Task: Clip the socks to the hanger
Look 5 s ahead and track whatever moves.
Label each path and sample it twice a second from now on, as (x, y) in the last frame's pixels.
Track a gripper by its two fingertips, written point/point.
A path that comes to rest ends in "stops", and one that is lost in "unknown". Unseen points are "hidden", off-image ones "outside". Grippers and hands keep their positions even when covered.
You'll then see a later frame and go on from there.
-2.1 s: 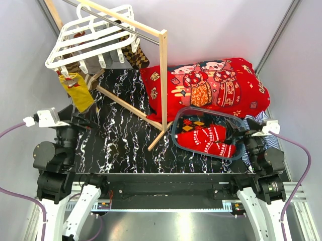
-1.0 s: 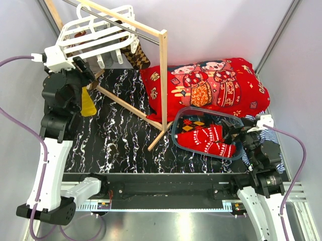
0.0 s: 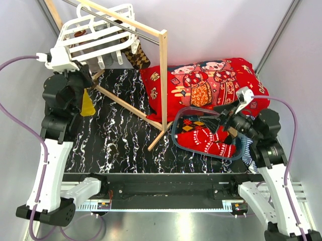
white plastic clip hanger: (92, 37) (103, 38) (112, 40) (120, 44) (120, 44) (120, 44) (120, 43) (119, 44) (116, 44) (117, 42) (117, 41)
robot's left gripper: (83, 65)/(86, 65) (101, 67)/(104, 67) (113, 71)/(116, 71) (118, 75)/(120, 76) (118, 75)/(121, 76) (118, 75)/(120, 76) (119, 75)/(121, 76) (118, 75)/(121, 76) (101, 78)/(110, 77) (101, 84)/(111, 80) (103, 83)/(117, 76)
robot's right gripper: (200, 117)/(212, 107) (182, 112)/(188, 98) (149, 111)/(154, 93) (130, 97)/(139, 79) (120, 93)/(133, 75) (121, 89)/(128, 79) (120, 86)/(124, 80) (122, 83)/(123, 82) (117, 84)/(118, 82) stops

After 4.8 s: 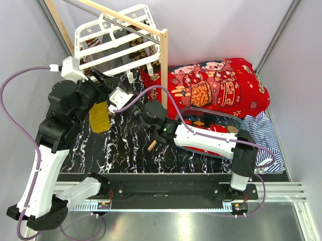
robot's left gripper: (105, 84)/(118, 78) (105, 82)/(115, 77) (105, 80)/(111, 77) (104, 79)/(109, 76) (100, 76)/(105, 74) (104, 78)/(110, 78) (106, 80)/(111, 80) (105, 80)/(110, 80) (106, 80)/(112, 80) stops
robot's right gripper: (117, 84)/(118, 83) (116, 85)/(117, 84) (115, 86)/(116, 85) (115, 90)/(119, 87) (138, 114)/(148, 103) (172, 136)/(187, 126) (192, 138)/(206, 127) (185, 138)/(189, 132) (182, 140)/(184, 136) (183, 139)/(184, 138) (188, 134)/(188, 134)

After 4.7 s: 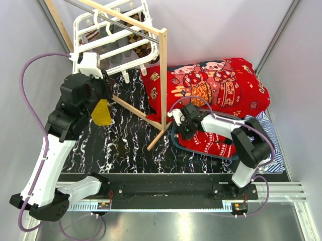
red sock with white pattern: (201, 136) (199, 133) (182, 125) (154, 113) (133, 103) (131, 98) (129, 94) (127, 90) (126, 90) (126, 92) (123, 100)
robot's right gripper: (184, 138)/(184, 138) (189, 128)/(189, 128) (184, 116)/(184, 116) (150, 105)/(150, 105) (130, 92)/(130, 92) (127, 83)/(127, 83) (126, 83)/(126, 83) (126, 82)/(126, 82) (125, 83)/(125, 83) stops

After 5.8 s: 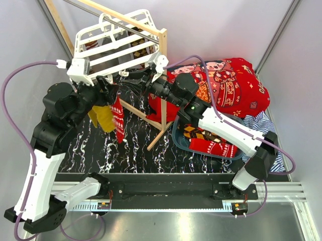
red sock with white pattern: (118, 114) (123, 106) (121, 105) (121, 104) (120, 109) (121, 110) (123, 109) (120, 107) (120, 109) (115, 111) (118, 111)
robot's left gripper: (103, 84)/(117, 85) (99, 83)/(114, 85) (99, 83)/(114, 85) (101, 83)/(116, 85) (104, 84)/(118, 86) (103, 84)/(118, 86) (104, 84)/(119, 86) (104, 84)/(119, 86) (104, 82)/(119, 84) (107, 82)/(122, 85) (112, 83)/(126, 85)
robot's right gripper: (122, 81)/(127, 74) (121, 83)/(128, 72) (120, 82)/(126, 74) (121, 79)/(128, 71) (119, 82)/(130, 71) (124, 76)/(136, 68) (123, 77)/(136, 69) (130, 71)/(134, 69) (125, 78)/(127, 76) (119, 91)/(120, 89) (120, 90)/(121, 88)

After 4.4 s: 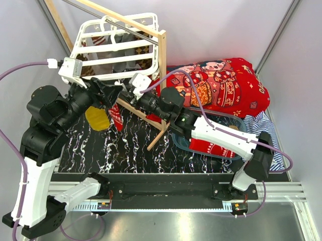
red sock with white pattern: (213, 148) (213, 148) (213, 148) (213, 148) (213, 148) (213, 148) (213, 148) (213, 148) (213, 148) (213, 148) (201, 138)
robot's left gripper: (107, 82)/(121, 85) (109, 83)/(124, 85) (115, 82)/(127, 82) (119, 81)/(125, 80) (119, 78)/(120, 79) stops
robot's right gripper: (119, 89)/(120, 87) (120, 90)/(121, 88) (120, 90)/(121, 88) (120, 91)/(121, 88) (119, 97)/(126, 87) (155, 118)/(165, 106) (188, 130)/(196, 125) (192, 144)/(197, 141) (193, 147)/(197, 145) (196, 146)/(196, 146) (195, 138)/(195, 138)

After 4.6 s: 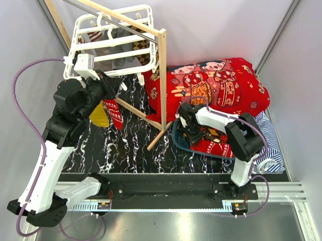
white plastic clip hanger: (111, 43) (111, 43) (112, 43) (113, 43) (113, 43) (113, 44) (114, 44) (114, 45) (116, 45) stops
red sock with white pattern: (213, 148) (195, 134) (178, 121) (157, 111) (143, 104) (140, 102) (138, 99) (137, 98) stops
robot's right gripper: (196, 146)/(196, 146) (194, 135)/(194, 135) (177, 116)/(177, 116) (152, 107)/(152, 107) (139, 96)/(139, 96) (134, 86)/(134, 86) (132, 89)/(132, 89) (132, 87)/(132, 87) stops

